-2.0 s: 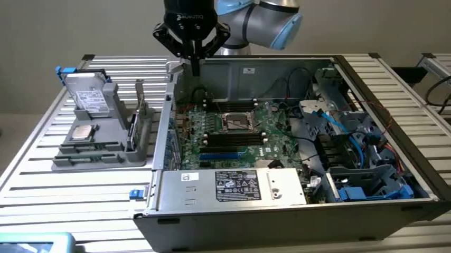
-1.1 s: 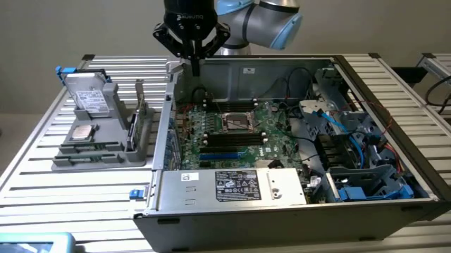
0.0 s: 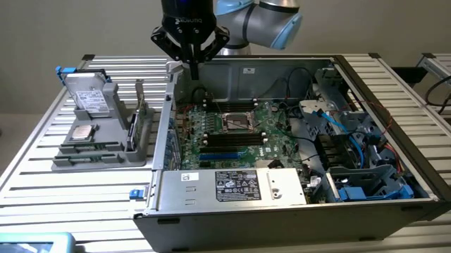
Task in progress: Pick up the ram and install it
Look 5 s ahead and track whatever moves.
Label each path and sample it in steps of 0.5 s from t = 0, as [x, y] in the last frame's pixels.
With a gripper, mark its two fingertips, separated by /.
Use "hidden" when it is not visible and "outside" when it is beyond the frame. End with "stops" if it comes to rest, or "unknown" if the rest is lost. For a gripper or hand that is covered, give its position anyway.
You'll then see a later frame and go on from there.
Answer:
gripper: [195, 77]/[195, 77] [190, 78]/[189, 78] [183, 78]/[183, 78] [177, 80]/[177, 79] [170, 82]/[169, 82] [163, 84]/[163, 84] [154, 86]/[154, 86] [145, 88]/[145, 88] [137, 91]/[137, 91] [131, 96]/[130, 96] [124, 100]/[124, 100]

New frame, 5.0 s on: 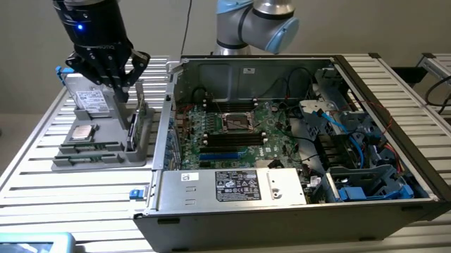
gripper: [124, 100]/[124, 100] [117, 103]/[117, 103] [107, 105]/[107, 105] [97, 107]/[97, 107] [90, 109]/[90, 109] [86, 110]/[85, 110] [81, 111]/[81, 111] [78, 112]/[78, 112] stops

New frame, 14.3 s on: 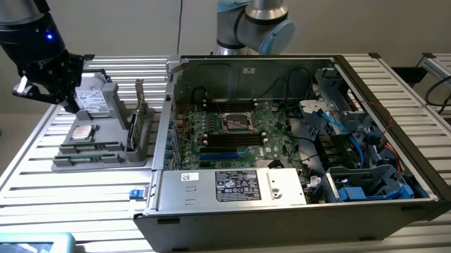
gripper: [72, 111]/[72, 111] [72, 111]/[72, 112] [72, 112]/[72, 112] [72, 112]/[72, 112] [72, 112]/[72, 112] [72, 112]/[72, 112] [72, 112]/[72, 112] [74, 110]/[71, 117] [75, 112]/[71, 121] [75, 115]/[71, 125] [77, 118]/[73, 127]

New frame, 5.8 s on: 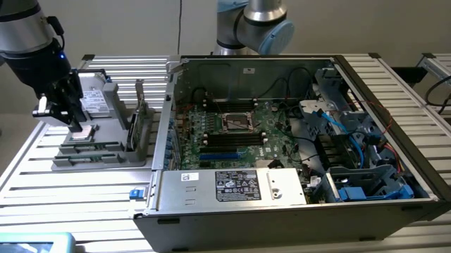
gripper: [80, 122]/[76, 131] [82, 125]/[78, 135] [84, 129]/[79, 138] [85, 132]/[81, 141] [87, 135]/[83, 144] [88, 138]/[84, 148] [90, 142]/[85, 152] [91, 144]/[87, 154] [93, 147]/[89, 157] stops

